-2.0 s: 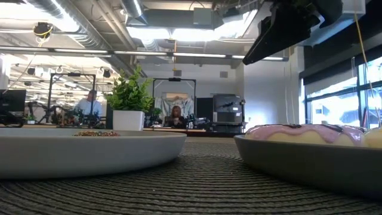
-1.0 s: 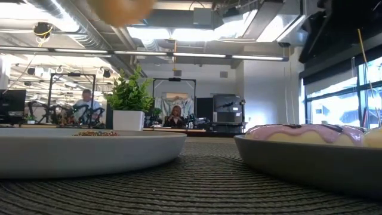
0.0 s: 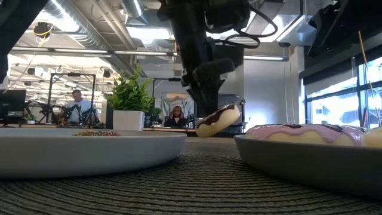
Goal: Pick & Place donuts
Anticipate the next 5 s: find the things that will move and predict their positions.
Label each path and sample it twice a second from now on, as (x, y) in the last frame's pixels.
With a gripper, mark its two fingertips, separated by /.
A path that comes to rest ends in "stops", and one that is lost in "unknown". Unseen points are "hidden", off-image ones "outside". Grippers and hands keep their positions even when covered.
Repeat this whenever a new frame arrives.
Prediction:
large chocolate-glazed donut: (218, 121) (218, 121) (224, 135) (228, 139) (228, 138) (230, 131) (231, 124) (290, 87) (346, 106) (347, 106) (352, 107)
robot's left gripper: (214, 119)/(215, 120) (214, 120)/(216, 120) (213, 119)/(217, 120) (208, 68)/(209, 65) (210, 7)/outside (202, 13)/outside stops
robot's right gripper: (323, 50)/(311, 57) (322, 49)/(309, 56) (320, 46)/(308, 54) (282, 39)/(278, 45) (234, 101)/(234, 102) (231, 140)/(232, 138) (232, 116)/(232, 116) (310, 50)/(308, 51) (330, 100)/(328, 101) (333, 102)/(327, 105) (348, 61)/(327, 76)

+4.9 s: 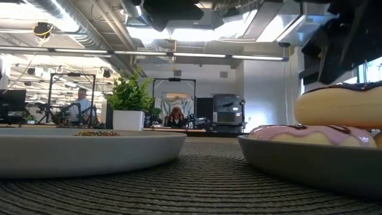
robot's left gripper: (202, 14)/(199, 0) outside outside outside outside outside outside outside outside (18, 83)/(17, 83) (56, 124)/(55, 124)
robot's right gripper: (344, 68)/(324, 82) (319, 53)/(308, 61) (305, 53)/(297, 60) (303, 52)/(297, 60) (301, 49)/(295, 58) stops

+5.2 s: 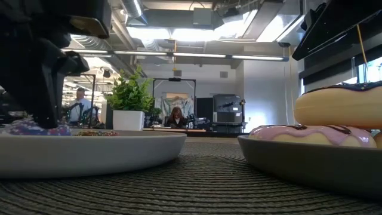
small blue sprinkled donut: (36, 136) (34, 137) (40, 142) stops
small chocolate-crumb donut: hidden hidden hidden hidden hidden hidden hidden hidden (213, 78) (212, 116) (212, 142)
robot's left gripper: (55, 128)/(54, 128) (54, 128)/(51, 128) (64, 125)/(60, 126) (72, 113)/(64, 112) (124, 69)/(121, 67) (154, 42)/(153, 36) (161, 34)/(160, 29) stops
robot's right gripper: (303, 50)/(295, 58) (303, 50)/(295, 58) (303, 50)/(295, 58) (305, 54)/(298, 62) (299, 105)/(301, 103) (301, 133)/(305, 132) (303, 139)/(306, 139) (303, 140)/(303, 139) (230, 75)/(230, 76) (208, 125)/(208, 125) (211, 137)/(211, 136)

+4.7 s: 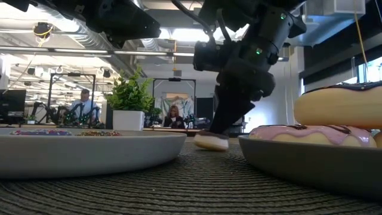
small chocolate-crumb donut: (211, 141) (212, 142) (217, 142) (218, 142) (218, 142) (218, 142) (218, 142) (216, 142) (216, 142) (217, 142) (176, 70)
robot's left gripper: (161, 33)/(160, 28) (161, 33)/(160, 28) (164, 36)/(163, 32) (173, 29)/(174, 24) (226, 89)/(228, 89) (222, 118)/(224, 118) (217, 132)/(219, 133) (217, 135)/(219, 135) (216, 135)/(219, 135) (218, 135)/(218, 135) (196, 63)/(196, 63)
robot's right gripper: (210, 138)/(210, 137) (211, 138)/(211, 136) (237, 92)/(236, 93) (305, 63)/(300, 70) (304, 66)/(298, 73) stops

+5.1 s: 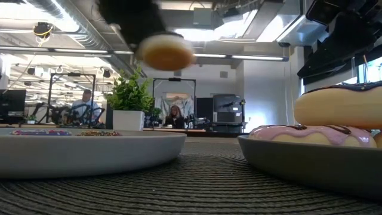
small chocolate-crumb donut: (165, 52) (76, 103) (72, 139) (76, 139) (76, 141) (75, 143) stops
robot's left gripper: (174, 52)/(174, 52) (94, 95)/(94, 95) (88, 130)/(88, 130) (94, 128)/(93, 128) (95, 128)/(92, 128) (101, 126)/(93, 127) (136, 42)/(133, 38) (141, 21)/(139, 13) (113, 34)/(110, 27) (113, 49)/(111, 44) (105, 50)/(103, 45)
robot's right gripper: (305, 68)/(299, 75) (302, 62)/(296, 70) (302, 61)/(296, 70) (302, 61)/(296, 70) (302, 62)/(296, 70) (302, 62)/(296, 70) (302, 62)/(297, 70) (304, 48)/(297, 56) (327, 26)/(314, 38) (334, 25)/(322, 36) (333, 30)/(321, 39)

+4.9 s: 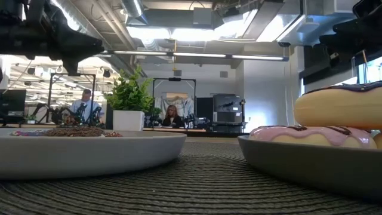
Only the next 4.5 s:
robot's left gripper: (104, 47)/(102, 42) (104, 54)/(102, 49) stops

